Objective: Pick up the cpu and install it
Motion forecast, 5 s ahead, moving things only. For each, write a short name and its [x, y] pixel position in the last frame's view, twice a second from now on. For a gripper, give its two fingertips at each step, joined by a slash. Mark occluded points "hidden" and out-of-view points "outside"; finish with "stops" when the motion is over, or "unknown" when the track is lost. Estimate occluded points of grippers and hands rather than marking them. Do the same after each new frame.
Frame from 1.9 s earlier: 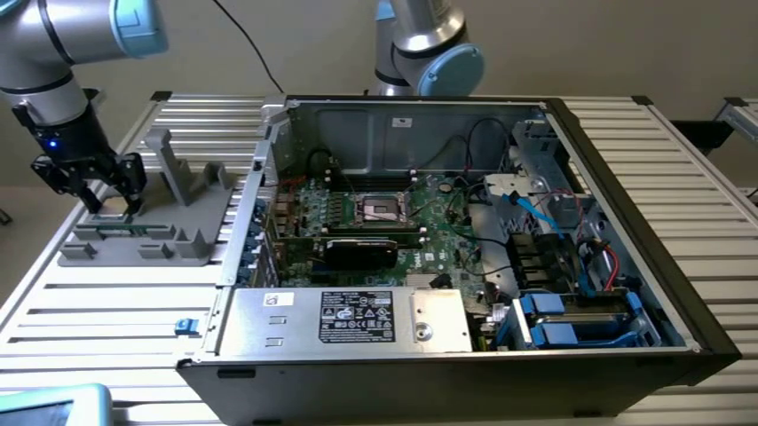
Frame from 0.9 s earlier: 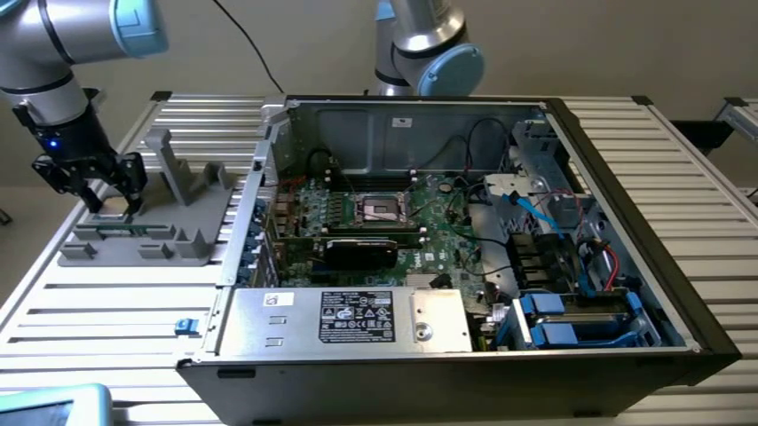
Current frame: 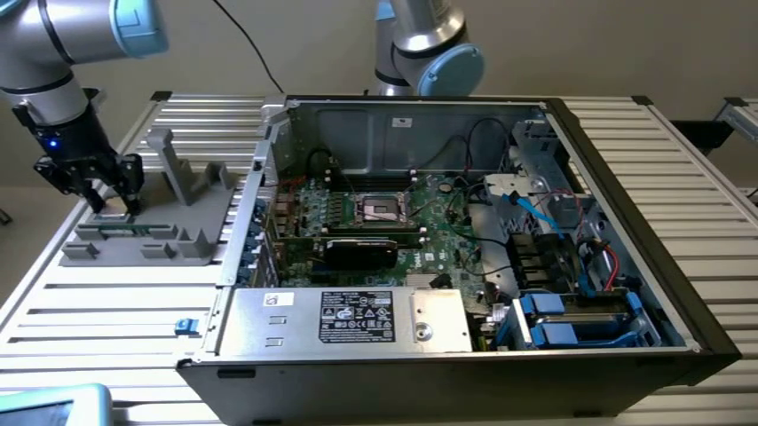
square silver CPU: [115, 208] [111, 202] [107, 195] [103, 188] [100, 178] [98, 167] [95, 155] [93, 144] [93, 133] [99, 121] [104, 109]
gripper: [133, 209]/[102, 210] [133, 209]/[103, 210] [129, 203]/[98, 204] [122, 193]/[91, 193] [117, 183]/[85, 183] [115, 172]/[82, 172] [115, 160]/[81, 160] [115, 147]/[79, 147] [116, 136]/[79, 135] [122, 124]/[84, 124] [129, 113]/[90, 112]

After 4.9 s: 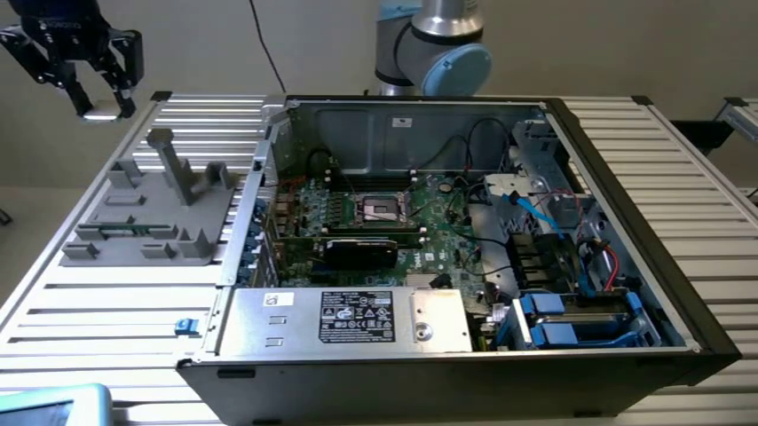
square silver CPU: [103, 111] [110, 102] [123, 98] [139, 96] [156, 96] [173, 95] [191, 94] [210, 92] [228, 90] [246, 88] [264, 87]
gripper: [127, 115]/[89, 114] [134, 106]/[95, 104] [144, 101]/[105, 98] [162, 100]/[123, 98] [180, 100]/[141, 98] [197, 100]/[158, 98] [214, 99]/[175, 97] [231, 98]/[193, 96] [249, 95]/[211, 93] [266, 93]/[228, 91] [284, 92]/[247, 90]

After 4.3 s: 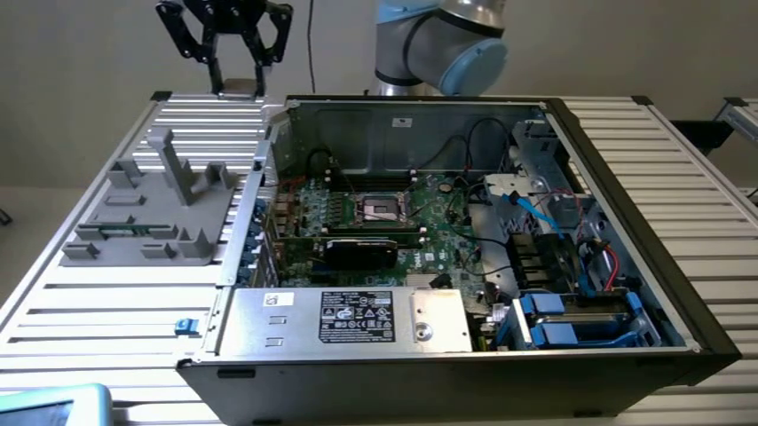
square silver CPU: [239, 89] [257, 88] [275, 86] [292, 87] [306, 88] [319, 90] [333, 93] [347, 95] [360, 97] [371, 101] [379, 107]
gripper: [259, 93]/[221, 92] [277, 92]/[239, 90] [295, 92]/[258, 90] [313, 92]/[275, 90] [325, 93]/[288, 92] [338, 95]/[301, 94] [353, 97]/[317, 97] [367, 99]/[331, 99] [379, 101]/[344, 101] [391, 105]/[356, 105] [400, 111]/[366, 110]

